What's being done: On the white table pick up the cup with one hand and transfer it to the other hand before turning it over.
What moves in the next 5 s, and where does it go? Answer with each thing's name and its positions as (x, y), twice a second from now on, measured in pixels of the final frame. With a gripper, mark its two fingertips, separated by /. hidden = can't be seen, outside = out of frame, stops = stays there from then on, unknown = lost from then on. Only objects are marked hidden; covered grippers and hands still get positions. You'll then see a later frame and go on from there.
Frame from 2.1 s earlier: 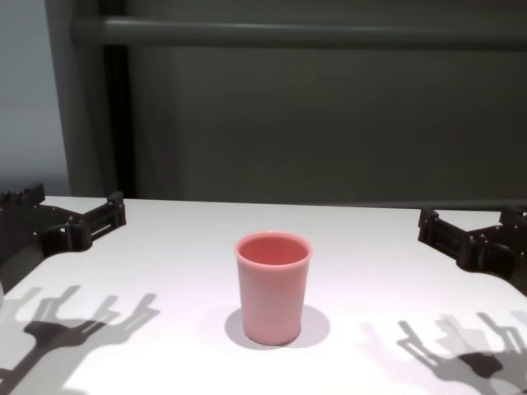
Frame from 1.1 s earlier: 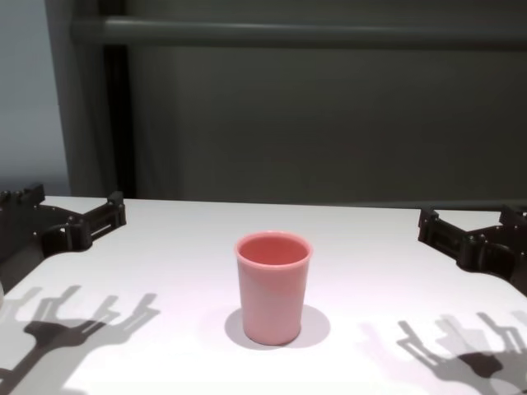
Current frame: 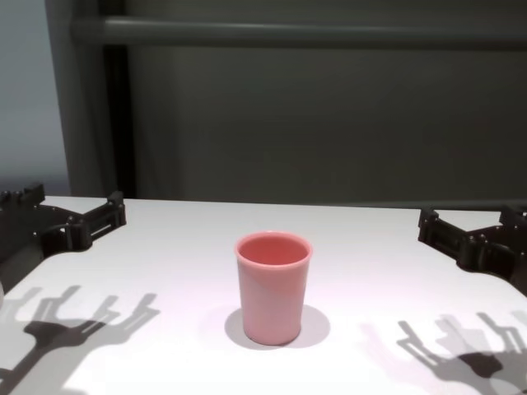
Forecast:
robot's left gripper: (39, 189)/(113, 196) (39, 189)/(113, 196) (39, 189)/(113, 196) (39, 189)/(113, 196) (39, 189)/(113, 196) (40, 189)/(114, 197) (37, 179)/(110, 191) (24, 138)/(96, 160) (49, 80)/(115, 119) (101, 47)/(151, 109) (156, 43)/(182, 122)

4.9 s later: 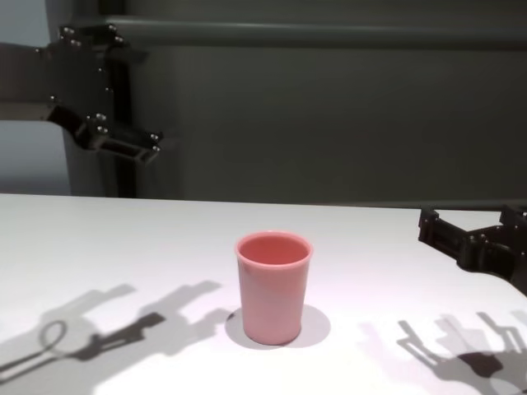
robot's left gripper: (146, 43)/(176, 120) (198, 52)/(203, 138) (233, 94)/(216, 180) (249, 131)/(218, 212) (252, 164)/(208, 239) (259, 193)/(209, 262) (273, 213)/(218, 277) (276, 232)/(219, 293) (278, 244)/(221, 303) (283, 251)/(225, 310) (286, 258)/(228, 316)

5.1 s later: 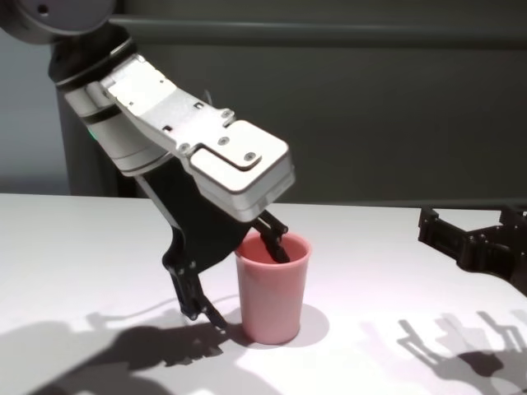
pink plastic cup: (273, 287) (270, 285) (268, 284) (267, 280) (272, 269) (286, 241) (293, 172) (327, 117) (377, 92) (409, 71) (413, 36)
robot's left gripper: (286, 259)/(228, 317) (282, 263)/(229, 316) (272, 271)/(235, 307) (260, 281)/(244, 297) (260, 285)/(255, 291) (273, 258)/(270, 263) (290, 188)/(288, 193) (324, 130)/(324, 135) (376, 108)/(377, 112) (412, 71)/(414, 74) (415, 37)/(417, 39)

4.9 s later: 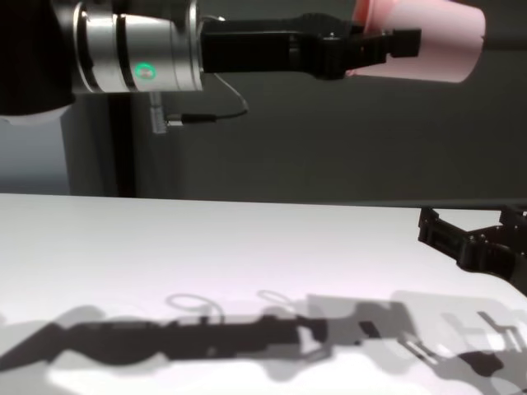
pink plastic cup: (415, 35) (397, 39) (379, 41) stops
robot's left gripper: (417, 40)/(419, 42) (400, 38)/(402, 40) (383, 40)/(385, 41) stops
robot's right gripper: (429, 207)/(507, 206) (429, 207)/(507, 206) (429, 207)/(507, 206) (429, 207)/(507, 206) (428, 206)/(506, 205) (423, 186)/(499, 190) (443, 155)/(514, 172) (479, 134)/outside (490, 110)/outside (498, 82)/outside (501, 53)/(525, 113)

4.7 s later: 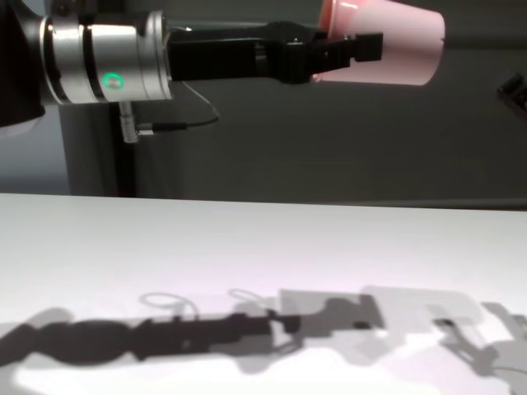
robot's right gripper: (500, 71)/outside (500, 40)/(518, 103) (506, 7)/(508, 80) outside/(498, 71) outside/(481, 70) outside/(458, 70) outside/(436, 78) outside/(422, 76) outside/(409, 62) outside/(403, 60) outside/(400, 68)

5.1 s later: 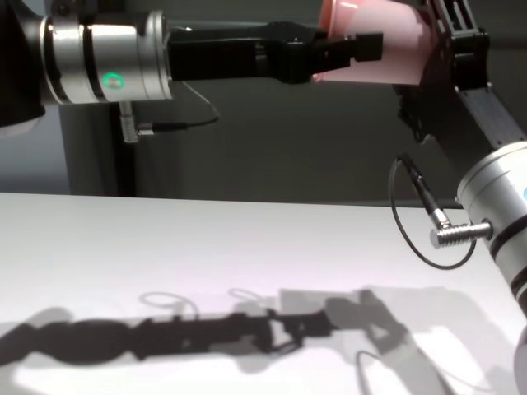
robot's left gripper: (381, 39)/(383, 40) (381, 39)/(383, 40) (381, 39)/(383, 40) (381, 39)/(383, 40) (381, 39)/(383, 40) (381, 38)/(385, 40) (383, 36)/(394, 42) (373, 37)/(394, 50) (343, 48)/(371, 65) (301, 57)/(331, 75) (244, 68)/(278, 84)

